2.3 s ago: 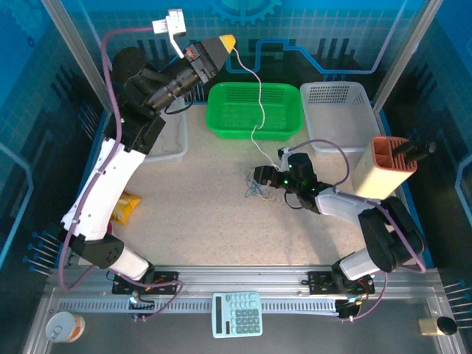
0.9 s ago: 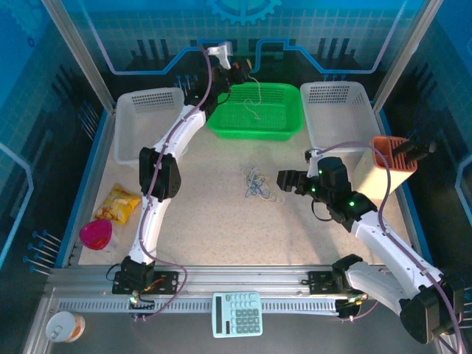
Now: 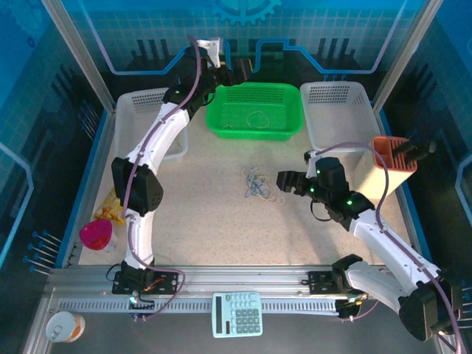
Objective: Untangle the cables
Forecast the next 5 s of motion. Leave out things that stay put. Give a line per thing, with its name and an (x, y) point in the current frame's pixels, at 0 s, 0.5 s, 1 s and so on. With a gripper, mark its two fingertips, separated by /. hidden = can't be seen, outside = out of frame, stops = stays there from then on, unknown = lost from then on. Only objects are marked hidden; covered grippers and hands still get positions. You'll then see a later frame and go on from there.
robot's left gripper: (225, 65)/(247, 64) (223, 118)/(244, 116) (221, 151)/(240, 148) (225, 150)/(244, 148) stops
robot's right gripper: (280, 175)/(299, 177) (282, 193)/(296, 195) (282, 196)/(291, 197) (285, 193)/(285, 193) (283, 163)/(283, 163) (279, 183)/(290, 184) (279, 191)/(289, 192) (284, 195)/(289, 195) (287, 195)/(287, 195) (285, 178)/(286, 178) (284, 193)/(293, 194)

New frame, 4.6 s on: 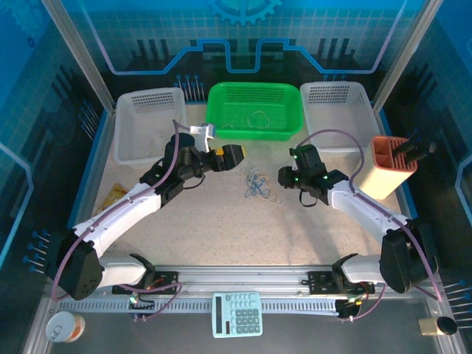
white cable: (263, 188) (263, 188) (263, 188) (264, 186) (267, 173) (270, 161) (261, 164) stops
robot's left gripper: (226, 151)/(244, 150) (226, 151)/(244, 150) (225, 152)/(244, 151) (226, 152)/(244, 151) (228, 153)/(245, 153) (232, 146)/(248, 150) (241, 138)/(255, 151) (253, 144)/(263, 157) (261, 149)/(265, 156) (266, 153)/(267, 153) (268, 147)/(268, 147)
robot's right gripper: (282, 175)/(288, 176) (284, 196)/(293, 196) (283, 198)/(291, 199) (287, 194)/(287, 194) (283, 144)/(283, 144) (278, 131)/(278, 131) (268, 137)/(268, 137) (262, 141)/(262, 141) (263, 140)/(263, 140) (263, 136)/(263, 136) (280, 147)/(295, 146)

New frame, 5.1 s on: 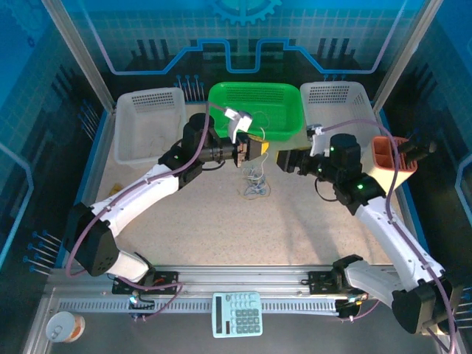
white cable: (258, 164) (257, 151) (260, 137) (264, 125) (263, 120) (264, 122) (252, 117) (242, 103) (232, 86) (238, 96) (248, 112)
robot's left gripper: (268, 144)/(268, 145) (271, 126)/(271, 126) (271, 114)/(271, 114) (265, 97)/(265, 97) (260, 91)/(261, 92) (260, 92)/(260, 92) (249, 87)/(249, 87) (231, 69)/(231, 69) (238, 48)/(238, 48) (251, 63)/(251, 63) (248, 88)/(252, 88)
robot's right gripper: (277, 153)/(293, 151) (257, 156)/(271, 152) (253, 153)/(259, 152) (253, 155)/(255, 155) (258, 164)/(259, 164) (268, 177)/(284, 172) (271, 184)/(291, 178) (270, 190)/(290, 186) (271, 180)/(292, 177) (268, 176)/(289, 173) (268, 176)/(289, 173)

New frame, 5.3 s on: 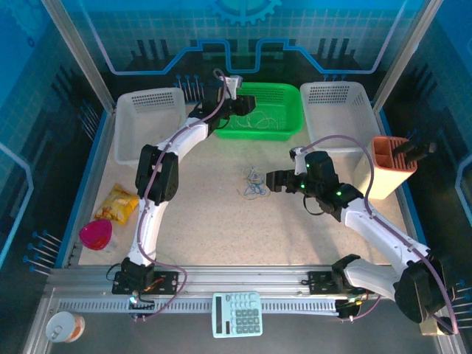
yellow cable: (254, 188) (254, 188) (254, 188) (254, 188) (254, 188) (257, 188) (260, 189) (263, 184) (264, 178) (257, 168) (253, 165)
blue cable: (254, 185) (254, 185) (254, 185) (254, 185) (254, 185) (255, 185) (255, 185) (259, 184) (261, 183) (249, 189) (243, 194)
white cable: (254, 178) (254, 178) (254, 178) (254, 178) (254, 178) (254, 178) (254, 178) (256, 177) (258, 177) (258, 184) (257, 188)
robot's left gripper: (246, 100)/(254, 101) (237, 102)/(252, 102) (219, 129)/(236, 127) (215, 150)/(232, 147) (217, 151)/(234, 149) (217, 154)/(234, 151) (216, 153)/(234, 151) (216, 153)/(234, 151) (217, 153)/(234, 152) (219, 155)/(235, 151) (226, 154)/(238, 146)
robot's right gripper: (268, 176)/(289, 173) (267, 180)/(287, 179) (267, 187)/(282, 187) (272, 187)/(280, 187) (272, 183)/(281, 183) (269, 187)/(278, 187) (275, 187)/(276, 187) (276, 177)/(276, 177) (274, 163)/(274, 163) (266, 151)/(266, 151) (264, 150)/(264, 150)

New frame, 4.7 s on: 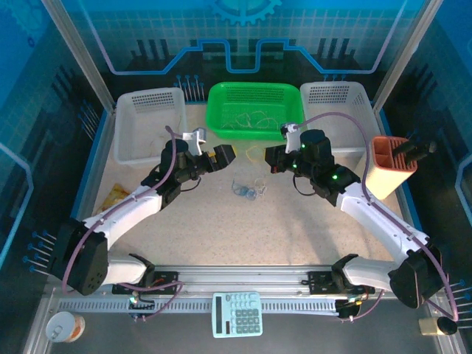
yellow cable: (254, 164) (252, 165) (250, 166) (248, 167) (246, 166) (246, 158) (246, 159) (249, 159) (252, 158) stops
robot's left gripper: (220, 155)/(236, 150) (229, 157)/(238, 147) (241, 158)/(244, 143) (244, 160)/(247, 145) (242, 152)/(243, 145) (242, 144)/(243, 138) (245, 143)/(245, 141) (247, 135)/(247, 134) (253, 140)/(253, 140) (254, 140)/(254, 140) (257, 141)/(256, 138)
robot's right gripper: (265, 151)/(265, 151) (263, 151)/(263, 151) (260, 154)/(260, 154) (257, 156)/(257, 156) (258, 160)/(258, 160) (258, 164)/(258, 164) (256, 165)/(256, 165) (261, 158)/(273, 156) (258, 136)/(271, 134) (254, 130)/(260, 129) (255, 116)/(255, 116)

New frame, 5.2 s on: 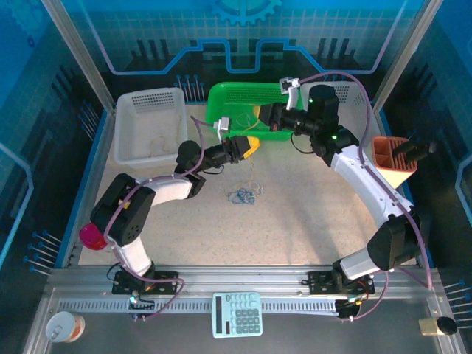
yellow cable: (250, 153) (253, 142) (262, 124) (267, 113) (275, 106) (276, 107) (274, 111) (276, 112) (287, 106) (303, 95) (301, 83)
blue cable: (241, 196) (243, 196) (251, 192) (255, 190) (267, 185) (271, 181) (271, 181) (271, 181) (266, 185) (262, 188) (262, 189)
white cable: (255, 190) (255, 190) (260, 191) (265, 198) (269, 197) (270, 196) (270, 195) (270, 195) (270, 197) stops
robot's left gripper: (259, 142)/(259, 140) (261, 151)/(261, 150) (260, 157)/(260, 155) (258, 170)/(259, 168) (256, 175)/(258, 172) (257, 178)/(266, 180) (251, 181)/(265, 188) (264, 179)/(274, 184) (267, 183)/(267, 183) (255, 180)/(266, 185) (248, 174)/(269, 183)
robot's right gripper: (255, 110)/(255, 110) (262, 92)/(262, 92) (279, 55)/(279, 55) (285, 39)/(285, 39) (296, 26)/(296, 26) (291, 32)/(291, 32) (289, 41)/(289, 41) (290, 44)/(290, 44) (308, 33)/(308, 33) (349, 8)/(349, 8) (373, 4)/(373, 4)

